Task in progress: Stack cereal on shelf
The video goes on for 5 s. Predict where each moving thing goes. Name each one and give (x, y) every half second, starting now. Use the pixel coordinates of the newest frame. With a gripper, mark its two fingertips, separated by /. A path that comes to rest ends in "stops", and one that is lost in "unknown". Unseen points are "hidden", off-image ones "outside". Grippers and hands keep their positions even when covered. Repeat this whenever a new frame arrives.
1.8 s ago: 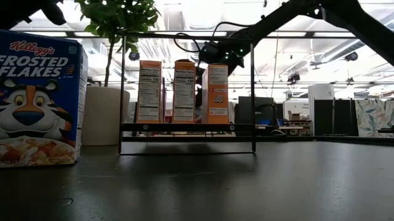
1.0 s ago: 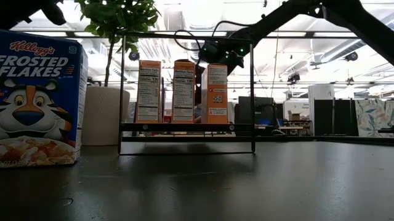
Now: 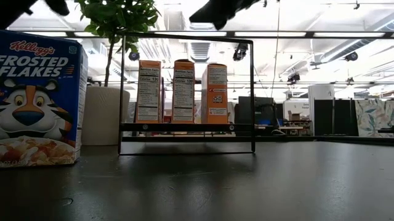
blue Frosted Flakes box: (38, 99) (38, 99) (38, 99) (38, 99) (38, 99) (38, 99) (38, 99) (38, 99) (38, 98) (36, 97) (32, 89)
black wire rack: (187, 96) (187, 96) (187, 96) (187, 96) (187, 96) (187, 96) (187, 96) (188, 96) (191, 96) (196, 97) (199, 97)
orange box with nutrition label: (149, 95) (149, 95) (149, 95) (149, 95) (149, 95) (149, 95) (149, 95) (150, 95) (153, 95) (156, 95) (159, 95)
orange box with nutrition label: (183, 95) (183, 95) (183, 95) (183, 95) (183, 95) (183, 95) (183, 95) (184, 95) (187, 95) (190, 95) (192, 95)
right gripper: (190, 20)/(217, 29) outside outside (187, 7)/(220, 28) (148, 5)/(175, 19) (83, 0)/(102, 3) (46, 6)/(64, 15) (22, 15)/(47, 28) (18, 27)/(51, 38) (20, 37)/(50, 43) (20, 38)/(46, 40)

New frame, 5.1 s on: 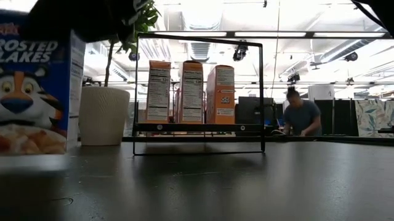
blue Frosted Flakes box: (30, 83) (92, 38) (187, 3) (199, 17) (192, 41) (190, 70) (188, 95) (189, 101) stops
right gripper: (18, 33)/(43, 36) (46, 0)/(68, 0) outside outside (188, 21)/(200, 22) (188, 50)/(199, 52) (187, 75)/(199, 77) (188, 78)/(200, 79) (192, 68)/(206, 71) (218, 84)/(238, 87) (223, 91)/(242, 94)

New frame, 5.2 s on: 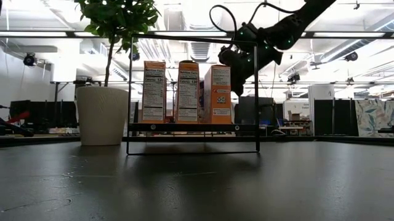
right gripper: (222, 92)/(239, 96) (192, 92)/(201, 97) (193, 84)/(198, 87) (195, 98)/(198, 100) (195, 99)/(198, 101) (214, 78)/(230, 81) (215, 88)/(228, 92) (199, 102)/(220, 105) (198, 107)/(215, 109) (199, 113)/(216, 114) (205, 120)/(221, 120)

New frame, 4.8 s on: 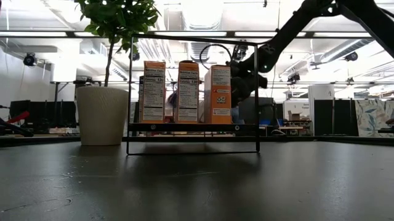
right gripper: (201, 119)/(217, 118) (211, 122)/(228, 124) (215, 111)/(226, 113) (220, 91)/(228, 92) (213, 73)/(221, 75) (200, 70)/(206, 71) (197, 75)/(203, 75) (197, 79)/(202, 80) (196, 78)/(201, 79) (202, 72)/(218, 73) (211, 73)/(242, 77)

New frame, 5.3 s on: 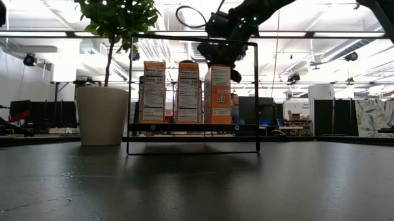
right gripper: (208, 76)/(239, 82) (202, 91)/(235, 85) (201, 91)/(233, 85) (201, 95)/(223, 92) (201, 99)/(213, 98) (201, 101)/(208, 101) (200, 102)/(206, 101) (199, 101)/(204, 100) (199, 99)/(203, 98) stops

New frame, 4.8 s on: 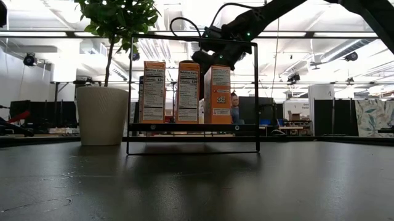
left gripper: outside outside outside outside outside (132, 62)/(130, 64) (138, 78)/(136, 80) (142, 84)/(139, 86) (142, 88)/(139, 90) (143, 91)/(140, 93) (142, 93)/(140, 95)
right gripper: (198, 99)/(202, 99) (198, 95)/(202, 94) (202, 66)/(205, 67) (205, 51)/(208, 53) (207, 50)/(210, 52) stops

